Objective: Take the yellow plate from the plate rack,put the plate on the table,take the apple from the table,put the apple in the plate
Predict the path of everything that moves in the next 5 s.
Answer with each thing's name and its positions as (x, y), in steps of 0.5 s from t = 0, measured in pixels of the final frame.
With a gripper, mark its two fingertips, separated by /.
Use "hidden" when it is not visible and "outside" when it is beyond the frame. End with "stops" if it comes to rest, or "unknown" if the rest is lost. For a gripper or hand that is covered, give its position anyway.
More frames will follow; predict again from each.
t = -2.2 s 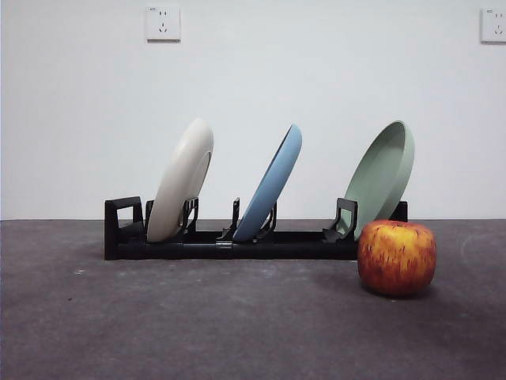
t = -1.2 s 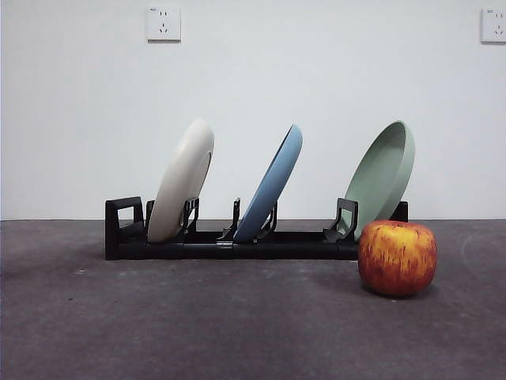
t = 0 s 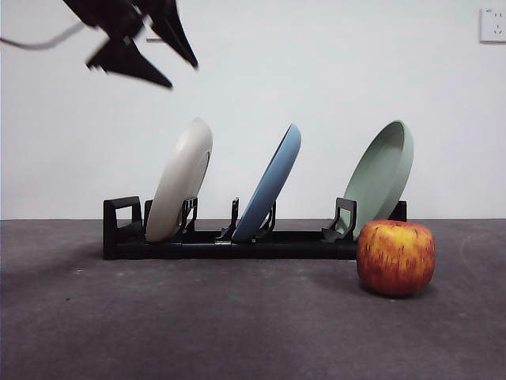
pale cream-yellow plate: (181, 180) (181, 181) (181, 166) (177, 85) (160, 2) (185, 117) (213, 250) (218, 285) stops
red and yellow apple: (397, 258) (397, 258) (397, 258) (397, 258) (397, 258) (397, 258) (397, 258) (397, 258) (397, 258) (399, 253) (366, 225)
left gripper: (172, 87)/(197, 67) (180, 142)/(213, 129) (189, 116)/(208, 118) (193, 56)/(210, 61) outside (251, 166)/(258, 177) (259, 242)/(266, 254) (239, 112)/(271, 108) outside outside outside
right gripper: outside outside outside outside outside outside (435, 0)/(498, 18) (405, 31)/(474, 62) (363, 151)/(437, 171) (357, 226)/(427, 228) (328, 231)/(393, 226)

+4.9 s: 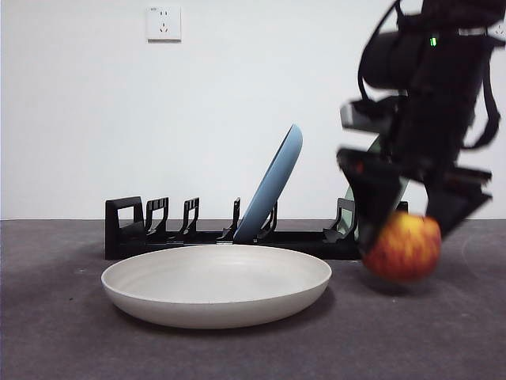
red and yellow apple: (402, 246) (229, 146) (235, 259) stops
left gripper: outside outside outside outside outside outside outside (0, 76)/(37, 55) (0, 95)/(28, 75) outside outside
right gripper: (364, 253)/(429, 245) (191, 151)/(256, 156) (197, 270)/(265, 255) (198, 249)/(270, 238) (201, 139)/(280, 150) outside outside (424, 33)/(424, 43) (433, 41)/(435, 49) stops

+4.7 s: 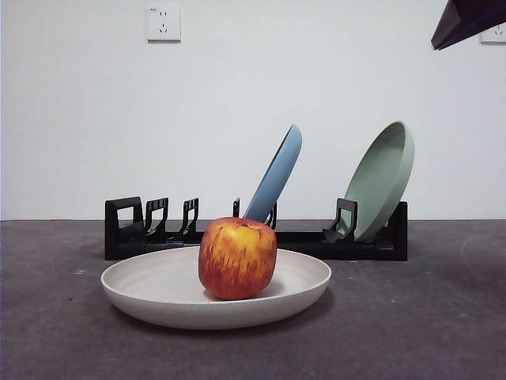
right gripper: (432, 41)/(435, 49) (433, 41)/(436, 49) (433, 41)/(436, 49) (458, 16)/(460, 23) outside outside outside outside outside outside outside

